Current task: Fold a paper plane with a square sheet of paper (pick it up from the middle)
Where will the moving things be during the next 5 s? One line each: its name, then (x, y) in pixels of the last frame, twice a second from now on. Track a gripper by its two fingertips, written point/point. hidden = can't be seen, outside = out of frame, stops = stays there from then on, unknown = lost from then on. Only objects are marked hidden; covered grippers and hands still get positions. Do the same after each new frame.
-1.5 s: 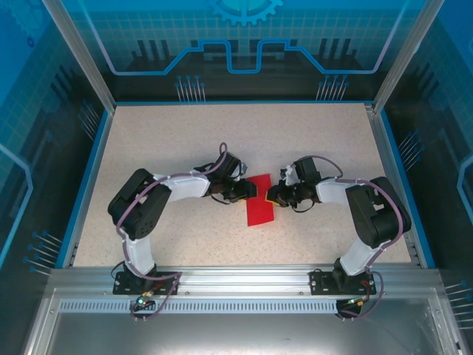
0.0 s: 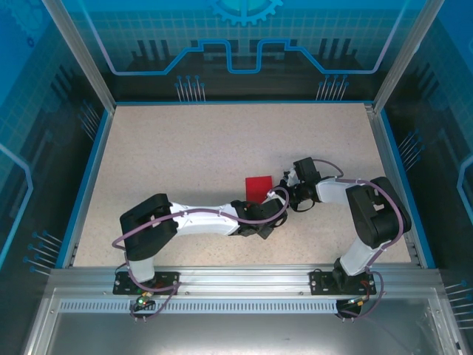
robot's left gripper: (261, 216)/(268, 222) (261, 215)/(261, 216) (256, 214)/(256, 214) (256, 214)/(256, 214) (251, 212)/(251, 212) (250, 208)/(250, 208) stops
robot's right gripper: (267, 200)/(268, 202) (267, 202)/(270, 205) (271, 188)/(274, 190) (261, 190)/(262, 190) stops

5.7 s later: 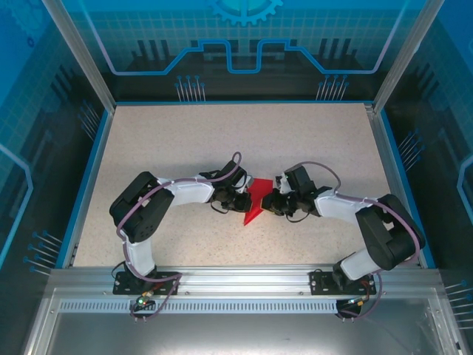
robot's right gripper: (261, 206)/(263, 207) (254, 208)/(256, 209) (255, 207)/(257, 209) (253, 206)/(256, 207) (254, 209)/(257, 210) (258, 206)/(261, 207) (263, 200)/(265, 201) (264, 200)/(266, 201) (268, 198)/(269, 199) (260, 199)/(262, 200) (255, 209)/(257, 210)

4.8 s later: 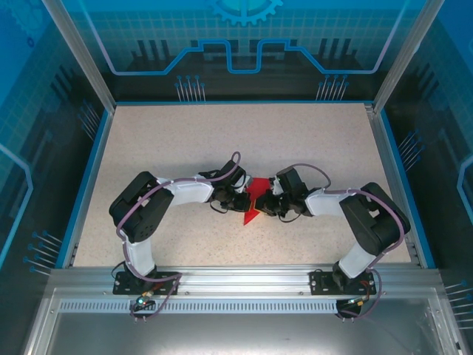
robot's right gripper: (255, 207)/(256, 208) (255, 209)/(256, 210) (252, 211)/(253, 212) (252, 212)/(253, 213) (249, 217)/(250, 217) (247, 217)/(248, 217) (246, 220)/(247, 221) (243, 221)/(245, 222) (242, 221)/(244, 221) (241, 223)/(242, 223) (258, 204)/(259, 205)

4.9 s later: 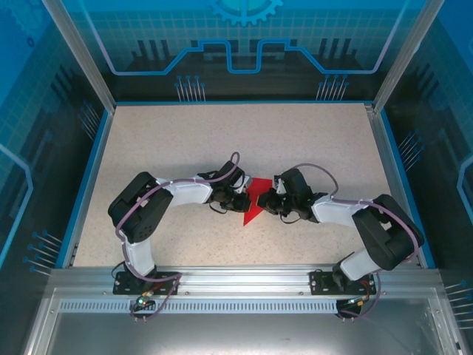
robot's right gripper: (257, 203)/(258, 204) (257, 207)/(258, 208) (257, 207)/(258, 208) (256, 206)/(258, 207) (258, 201)/(259, 202) (262, 201)/(263, 202) (265, 199)/(266, 200) (267, 198)/(269, 199) (269, 196)/(270, 197) (276, 192)/(278, 194) (271, 193)/(275, 196)

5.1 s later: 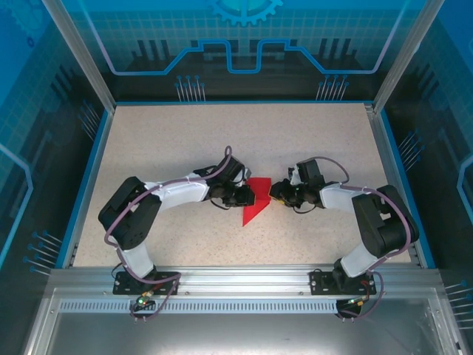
robot's left gripper: (250, 204)/(253, 203) (248, 203)/(250, 203) (247, 203)/(250, 203) (245, 213)/(254, 214) (243, 217)/(253, 220) (243, 215)/(251, 218) (241, 214)/(251, 218) (241, 214)/(248, 216) stops
robot's right gripper: (270, 194)/(274, 197) (266, 196)/(272, 200) (259, 200)/(264, 202) (257, 200)/(259, 201) (258, 200)/(259, 201) (257, 200)/(259, 201) stops

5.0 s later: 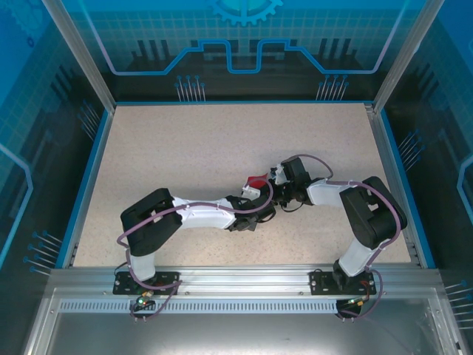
robot's left gripper: (239, 213)/(246, 215) (241, 211)/(249, 213) (240, 211)/(248, 214) (238, 214)/(247, 216) (239, 214)/(244, 216) (238, 214)/(244, 216) (239, 213)/(244, 215) (237, 212)/(245, 215) (215, 203)/(227, 204) (237, 211)/(247, 214) (239, 211)/(247, 214)

